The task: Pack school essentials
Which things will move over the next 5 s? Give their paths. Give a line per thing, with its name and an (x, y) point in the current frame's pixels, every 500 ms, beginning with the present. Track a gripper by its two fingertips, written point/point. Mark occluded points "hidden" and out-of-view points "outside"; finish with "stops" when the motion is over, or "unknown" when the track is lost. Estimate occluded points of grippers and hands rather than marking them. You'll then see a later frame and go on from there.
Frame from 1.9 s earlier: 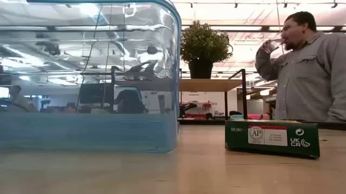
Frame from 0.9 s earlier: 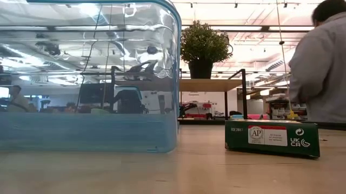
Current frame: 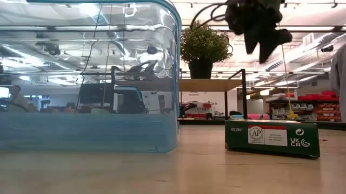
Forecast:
pencil with pink eraser cap: hidden hidden hidden hidden (285, 119) (261, 79) (197, 24) hidden hidden hidden (30, 11)
robot's right gripper: (250, 56)/(263, 65) (262, 102)/(280, 108) (267, 134)/(283, 135) (276, 138)/(283, 138) (280, 138)/(281, 138) (257, 92)/(258, 93) (186, 17)/(187, 18) outside/(129, 0) outside outside outside/(72, 2)

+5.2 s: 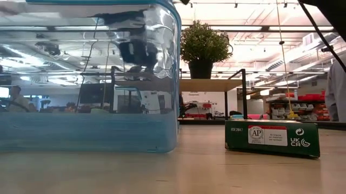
pencil with pink eraser cap: (30, 11) (49, 131) (73, 145) stops
robot's left gripper: outside outside outside outside outside outside outside (207, 57)/(203, 54) (211, 71)/(211, 71) (216, 93)/(216, 93) (212, 101)/(212, 101)
robot's right gripper: (66, 6)/(69, 12) (62, 17)/(74, 39) (96, 14)/(114, 45) (195, 24)/(205, 46) (228, 18)/(241, 29) outside outside (306, 57)/(306, 58) (307, 89)/(306, 90) (323, 117)/(323, 117) (318, 149)/(318, 149)

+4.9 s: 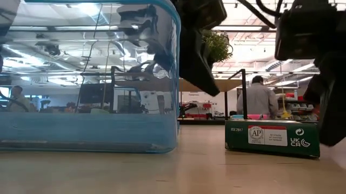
green and yellow crayon box: (272, 138) (267, 138) (262, 138) (258, 133) (255, 113) (253, 92) (237, 72) (212, 66) (216, 100) (229, 106) (229, 106)
robot's left gripper: (215, 95)/(215, 95) (214, 113)/(214, 113) (223, 121)/(222, 121) (223, 126)/(223, 126) (225, 128)/(224, 128) (237, 103)/(237, 103) (217, 86)/(217, 86) (174, 78)/(174, 78) (155, 67)/(154, 66) (154, 71)/(153, 70) (163, 78)/(163, 77)
robot's right gripper: (320, 145)/(320, 145) (325, 148)/(325, 148) (304, 147)/(304, 147) (302, 146)/(302, 146) (280, 139)/(280, 139) (255, 92)/(255, 93) (231, 59)/(231, 59) (188, 32)/(188, 32) (173, 30)/(173, 30) (209, 0)/(209, 13) (239, 31)/(235, 48)

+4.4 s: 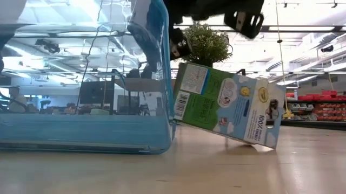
robot's left gripper: (153, 70)/(152, 69) (166, 78)/(166, 77) (137, 75)/(136, 73) (137, 74)/(136, 72) (135, 76)/(134, 75) (116, 78)/(116, 77) (142, 51)/(142, 50) (136, 27)/(135, 26) (151, 48)/(150, 45) (166, 69)/(166, 67) (172, 68)/(172, 67)
robot's right gripper: (197, 11)/(197, 18) (242, 30)/(237, 46) (223, 54)/(219, 70) (216, 73)/(215, 85) (222, 75)/(220, 83) (225, 78)/(224, 86) (225, 78)/(224, 85) (225, 77)/(224, 85) (226, 76)/(225, 85) (237, 95)/(235, 100) (233, 95)/(232, 99)

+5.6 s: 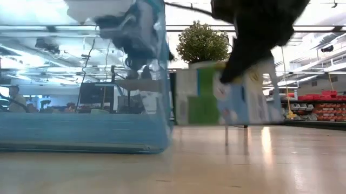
translucent blue plastic pencil case: (77, 72) (77, 76) (77, 76) (77, 76) (77, 76) (77, 76) (77, 76) (79, 76) stops
green and yellow crayon box: (226, 94) (196, 32) (168, 8) (168, 5) (165, 1) (129, 0) (95, 33) (98, 80) (91, 105) stops
robot's left gripper: (172, 57)/(172, 55) (128, 2)/(128, 1) outside outside outside outside outside outside outside outside outside
robot's right gripper: (222, 82)/(222, 85) (193, 14)/(195, 22) (176, 2)/(179, 11) outside/(175, 2) outside outside (111, 9)/(115, 19) (109, 42)/(115, 54) (108, 38)/(116, 56) (117, 12)/(123, 36) (185, 56)/(188, 61)

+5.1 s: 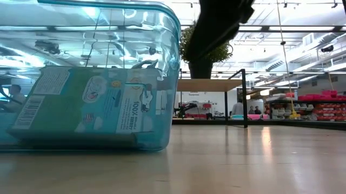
translucent blue plastic pencil case: (82, 76) (82, 76) (82, 76) (89, 76) (104, 78) (123, 85) (171, 94) (177, 98) stops
green and yellow crayon box: (90, 106) (90, 106) (90, 106) (90, 108) (104, 111) (141, 111) (184, 116) (187, 115) stops
pencil with pink eraser cap: (65, 145) (65, 145) (65, 145) (69, 147) (82, 144) (108, 133) (161, 129) (163, 130) stops
robot's left gripper: outside outside outside outside outside (70, 164)/(69, 164) (143, 137)/(142, 137) (142, 113)/(141, 113) (143, 57)/(143, 56) (119, 35)/(119, 35) (114, 37)/(114, 37)
robot's right gripper: (190, 59)/(193, 63) (194, 48)/(200, 52) (211, 32)/(216, 36) (217, 32)/(222, 36) (220, 35)/(225, 37) (229, 35)/(235, 38) (231, 38)/(236, 40) (224, 36)/(233, 39) (254, 4)/(261, 11) (210, 35)/(219, 43) (220, 83)/(228, 90)

